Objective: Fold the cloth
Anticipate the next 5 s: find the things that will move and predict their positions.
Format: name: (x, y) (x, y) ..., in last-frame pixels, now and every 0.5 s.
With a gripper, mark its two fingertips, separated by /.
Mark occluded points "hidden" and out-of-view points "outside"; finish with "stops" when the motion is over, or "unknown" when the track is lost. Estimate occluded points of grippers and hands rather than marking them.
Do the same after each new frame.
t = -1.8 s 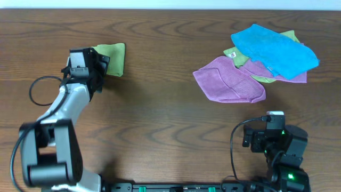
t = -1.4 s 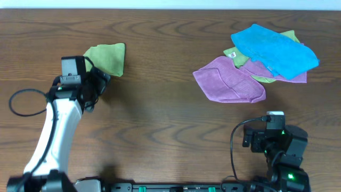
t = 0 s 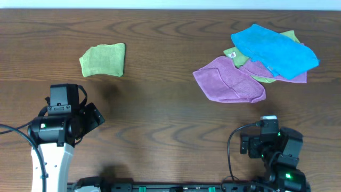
robot's left gripper: (69, 132)/(95, 116) (69, 130)/(94, 115) (70, 130)/(94, 115) (70, 130)/(94, 115) (70, 130)/(94, 115) (70, 130)/(94, 115) (70, 130)/(94, 115) (69, 134)/(94, 120) (72, 140)/(99, 126) (71, 124)/(101, 119) (83, 132)/(110, 132)
robot's right gripper: (242, 134)/(268, 133) (238, 134)/(264, 132) (238, 135)/(263, 132) (229, 134)/(255, 126) (228, 138)/(253, 130) stops

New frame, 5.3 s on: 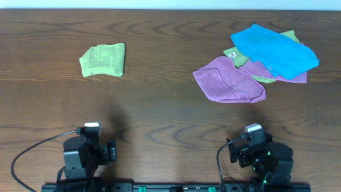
robot's left gripper: (87, 139)/(113, 139) (87, 141)/(113, 141) (85, 139)/(112, 139) (85, 139)/(112, 139) (86, 139)/(112, 139) (90, 136)/(116, 138) (90, 136)/(116, 138) (90, 136)/(116, 138) (88, 140)/(114, 141) (97, 117)/(122, 122) (81, 106)/(107, 101)

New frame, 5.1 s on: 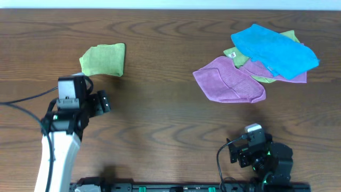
folded green cloth: (104, 60) (104, 60) (104, 60) (104, 60) (104, 60) (104, 60) (104, 60) (101, 57) (97, 53) (84, 44) (80, 27)
robot's left gripper: (76, 105)/(103, 98) (80, 90)/(105, 86) (94, 70)/(118, 71) (104, 66)/(127, 69) (103, 62)/(126, 63) (103, 65)/(125, 66) (103, 63)/(125, 64) (111, 67)/(116, 67) (105, 56)/(105, 56) (87, 45)/(87, 45) (82, 27)/(83, 27)

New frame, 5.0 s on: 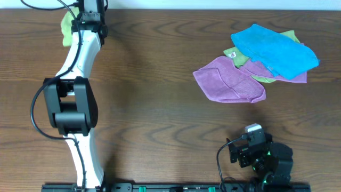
folded green cloth: (80, 27) (86, 27) (87, 33) (94, 35) stops
robot's left gripper: (82, 27)/(83, 27) (87, 27)/(88, 27) (92, 35)/(93, 35) (96, 40)/(109, 41) (91, 40)/(112, 41) (102, 41)/(125, 44) (98, 53)/(125, 56) (91, 101)/(118, 101) (86, 122)/(112, 120) (88, 131)/(113, 129) (88, 135)/(113, 133)

